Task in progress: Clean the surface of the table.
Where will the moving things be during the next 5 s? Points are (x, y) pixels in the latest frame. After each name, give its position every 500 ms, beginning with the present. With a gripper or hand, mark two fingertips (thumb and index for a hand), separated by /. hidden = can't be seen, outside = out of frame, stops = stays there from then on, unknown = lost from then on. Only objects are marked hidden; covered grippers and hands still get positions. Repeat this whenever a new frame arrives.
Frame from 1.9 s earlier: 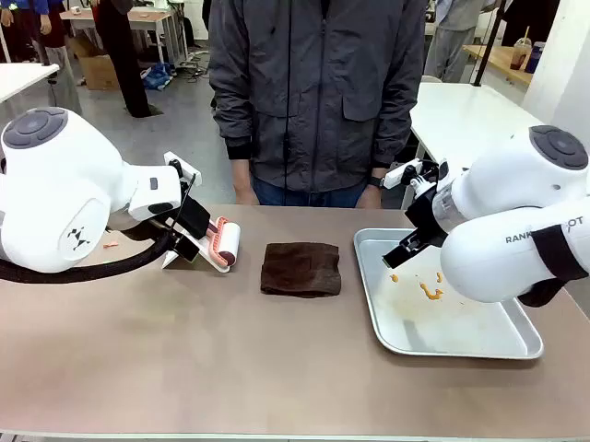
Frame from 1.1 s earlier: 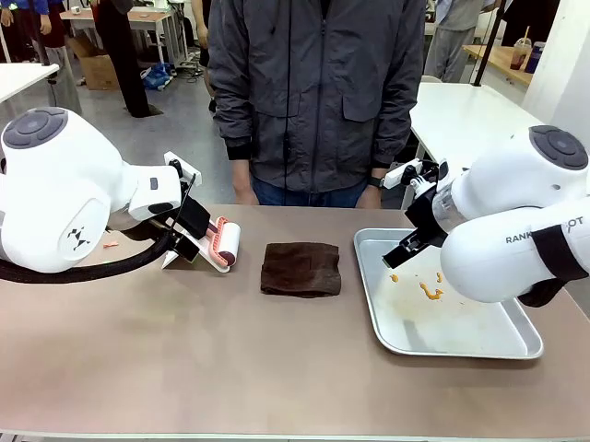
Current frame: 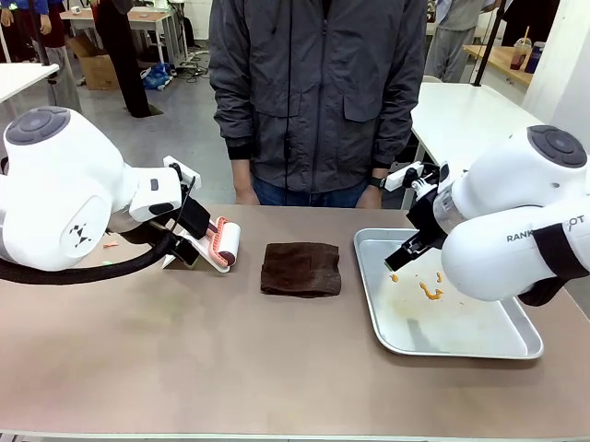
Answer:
robot's left gripper: (193, 264)/(159, 244) (192, 246)/(156, 243) (72, 169)/(45, 188) outside outside outside (26, 146)/(0, 171) (122, 172)/(91, 183) (164, 202)/(135, 211) (183, 207)/(154, 220) (182, 211)/(152, 222)
robot's right gripper: (420, 243)/(389, 263) (446, 260)/(407, 261) (486, 230)/(458, 199) (586, 216)/(588, 166) outside outside (542, 207)/(524, 170) (438, 220)/(406, 198) (374, 248)/(335, 235) (353, 270)/(314, 258) (352, 270)/(313, 258)

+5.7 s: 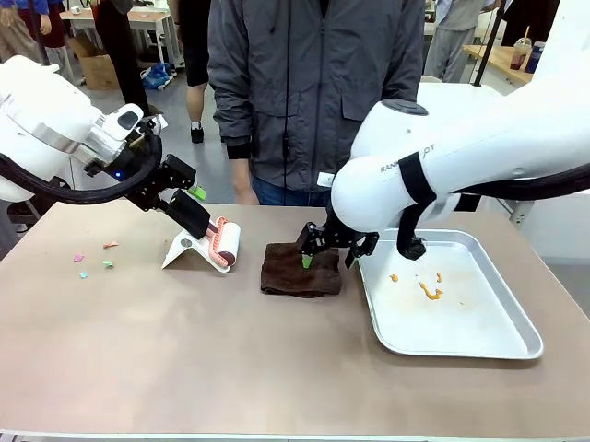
pink lint roller with black handle: (206, 230) (206, 230) (206, 230) (206, 230) (206, 230) (207, 229) (208, 227) (211, 215) (208, 181) (131, 165) (78, 168)
brown cloth: (301, 270) (301, 270) (301, 270) (301, 270) (301, 270) (302, 269) (304, 268) (313, 265) (308, 213) (362, 228) (428, 226)
robot's left gripper: (204, 199)/(175, 215) (199, 202)/(169, 218) (204, 205)/(174, 222) (199, 206)/(169, 222) (187, 219)/(186, 219) (186, 215)/(185, 216) (190, 212)/(183, 217) (193, 203)/(186, 207) (189, 165)/(184, 172) (109, 149)/(110, 160) outside
robot's right gripper: (347, 266)/(306, 263) (339, 263)/(299, 262) (345, 265)/(305, 264) (340, 268)/(301, 264) (320, 272)/(316, 272) (322, 268)/(307, 267) (317, 267)/(312, 267) (323, 263)/(320, 262) (319, 204)/(316, 200) (364, 196)/(364, 191) (458, 188)/(458, 183)

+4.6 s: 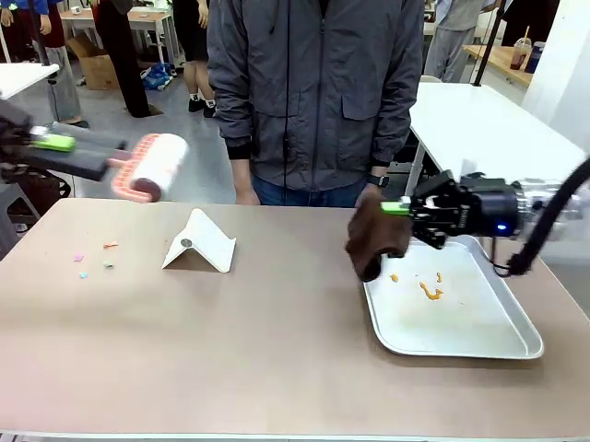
pink lint roller with black handle: (112, 163) (70, 169) (27, 176) (2, 180) stops
brown cloth: (376, 235) (441, 223) (505, 212) (544, 205) (544, 205) (544, 205) (544, 205) (544, 205) (543, 206) (523, 215) (484, 235)
hand on the right: (356, 212)/(361, 223) (355, 212)/(361, 223) (355, 212)/(361, 223) (355, 212)/(360, 223) (354, 212)/(360, 223) (354, 211)/(360, 222) (378, 188)/(397, 210) (392, 175)/(419, 203) (391, 176)/(417, 204) (390, 175)/(415, 204) (388, 175)/(409, 203)
robot's left gripper: (76, 147)/(79, 159) outside outside outside stops
robot's right gripper: (379, 210)/(379, 205) (482, 186)/(483, 181) (558, 184)/(561, 178) (557, 186)/(559, 181) (557, 186)/(559, 181) (557, 186)/(559, 181) (557, 186)/(559, 181) (557, 186)/(559, 181) (557, 186)/(559, 181) (540, 193)/(541, 188) (490, 221)/(487, 218)

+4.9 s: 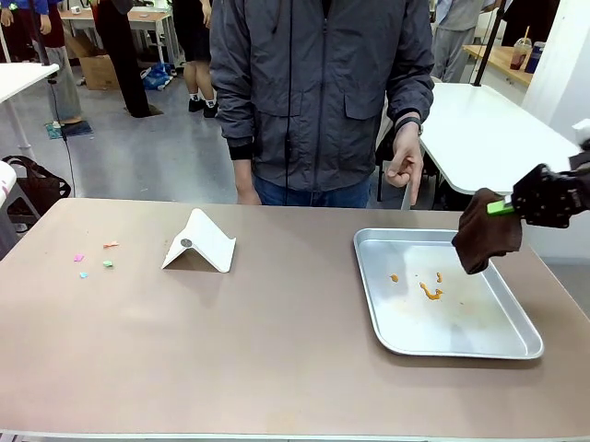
brown cloth: (486, 231) (475, 251) (465, 271) (453, 286) (433, 285) (414, 284) (404, 282) (431, 280) (457, 278) (464, 274) (445, 241)
hand on the left: (259, 210)/(253, 221) (258, 211)/(252, 222) (257, 211)/(251, 222) (254, 212)/(248, 223) (244, 214)/(238, 225) (233, 216)/(228, 227) (228, 217)/(222, 228) (244, 214)/(238, 225) (260, 211)/(253, 222) (270, 209)/(264, 220) (255, 211)/(249, 222)
hand on the right: (389, 176)/(412, 204) (382, 173)/(396, 197) (375, 170)/(379, 190) (369, 171)/(366, 187) (364, 186)/(365, 200) (359, 201)/(363, 213) (356, 213)/(363, 223) (361, 214)/(368, 225) (367, 215)/(372, 226) (379, 214)/(384, 225) (365, 215)/(371, 226)
robot's right gripper: (493, 215)/(491, 211) (489, 241)/(485, 240) (479, 268)/(474, 267) (438, 280)/(434, 279) (395, 277)/(391, 276) (381, 277)/(377, 276) (389, 279)/(385, 278) (423, 275)/(419, 273) (457, 274)/(453, 273) (462, 263)/(458, 261) (446, 226)/(444, 223)

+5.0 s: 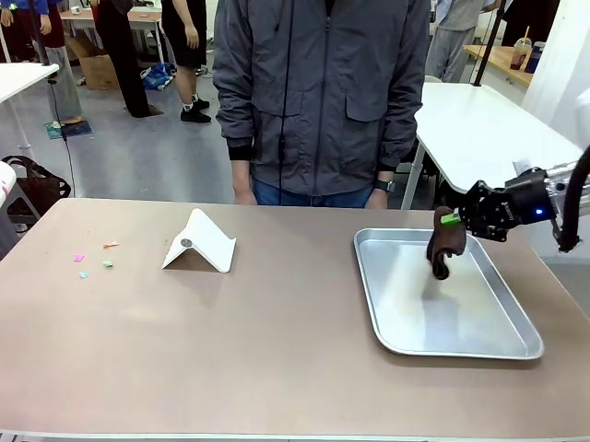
pink lint roller with black handle: (2, 181) (2, 181) (2, 181) (2, 181) (2, 181) (2, 181) (2, 190) (1, 229) (4, 255) (11, 261) (20, 261)
brown cloth: (445, 241) (478, 220) (494, 223) (509, 226) stops
robot's right gripper: (446, 226)/(444, 223) (476, 202)/(476, 197) (527, 206)/(528, 201) (517, 208)/(518, 204) stops

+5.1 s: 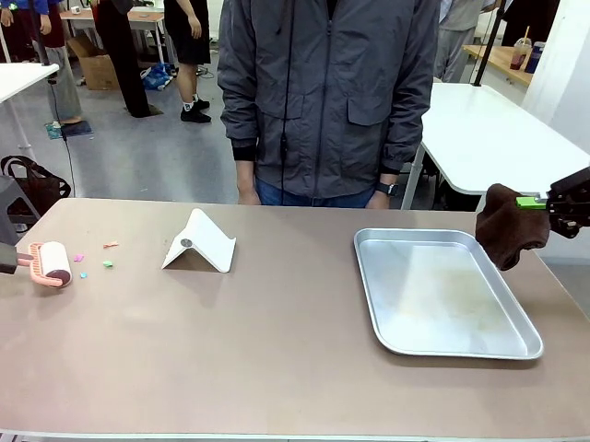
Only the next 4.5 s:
pink lint roller with black handle: (22, 261) (46, 255) (70, 250) (60, 232) (42, 212) (24, 191) (9, 194) (10, 194) (10, 194) (14, 197)
pink paper scrap: (78, 258) (86, 249) (93, 239) (89, 216) (81, 190) (73, 164) (29, 162) (29, 162) (30, 163) (37, 166)
blue paper scrap: (83, 275) (91, 266) (100, 256) (92, 236) (80, 214) (69, 192) (6, 195) (6, 195) (7, 195) (17, 198)
orange paper scrap: (111, 245) hidden hidden hidden hidden hidden (36, 201) (36, 202) (37, 202) (45, 205)
robot's left gripper: outside outside (32, 250)/(27, 259) (56, 244)/(51, 253) (58, 222)/(54, 231) outside outside outside outside outside

